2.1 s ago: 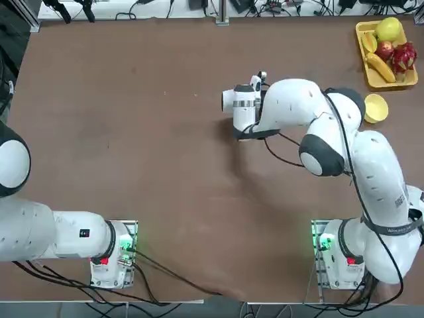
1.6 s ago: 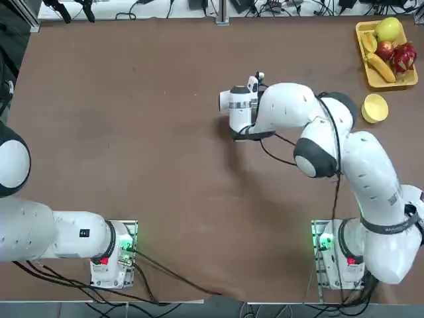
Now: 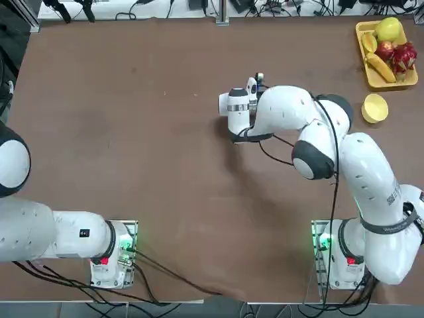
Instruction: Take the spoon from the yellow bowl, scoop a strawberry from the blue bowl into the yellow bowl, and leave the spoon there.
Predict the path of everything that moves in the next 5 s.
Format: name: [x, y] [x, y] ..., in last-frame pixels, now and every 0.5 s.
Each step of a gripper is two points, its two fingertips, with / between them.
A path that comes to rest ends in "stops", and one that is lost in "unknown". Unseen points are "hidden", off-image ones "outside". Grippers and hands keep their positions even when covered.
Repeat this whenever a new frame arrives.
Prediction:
dark red strawberry: hidden [310, 93] [314, 89] [319, 84] hidden hidden hidden hidden hidden hidden hidden
right gripper: [286, 103]/[285, 99] [286, 101]/[286, 97] [289, 97]/[288, 93] [294, 90]/[293, 86] [309, 81]/[309, 77] [323, 74]/[324, 70] [338, 75]/[339, 71] [345, 82]/[347, 79] [349, 88]/[351, 85] [351, 91]/[353, 88] [351, 94]/[354, 91]

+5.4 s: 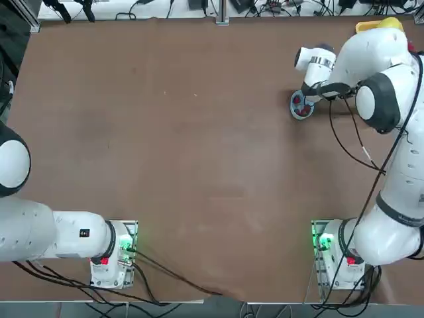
right gripper: [352, 96]/[354, 93] [352, 97]/[354, 93] [350, 99]/[354, 95] [349, 99]/[352, 95] [350, 97]/[354, 94] [352, 98]/[356, 95] [353, 100]/[357, 96] [352, 104]/[363, 96] [341, 96]/[358, 85] [335, 78]/[355, 67] [340, 59]/[361, 51]

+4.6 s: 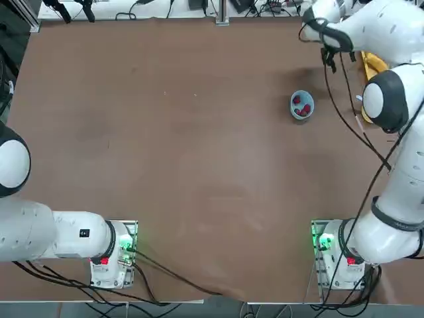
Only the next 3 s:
right gripper: [334, 72]/[354, 62] [342, 55]/[364, 48] [350, 38]/[373, 34] [354, 29]/[378, 26] outside outside outside

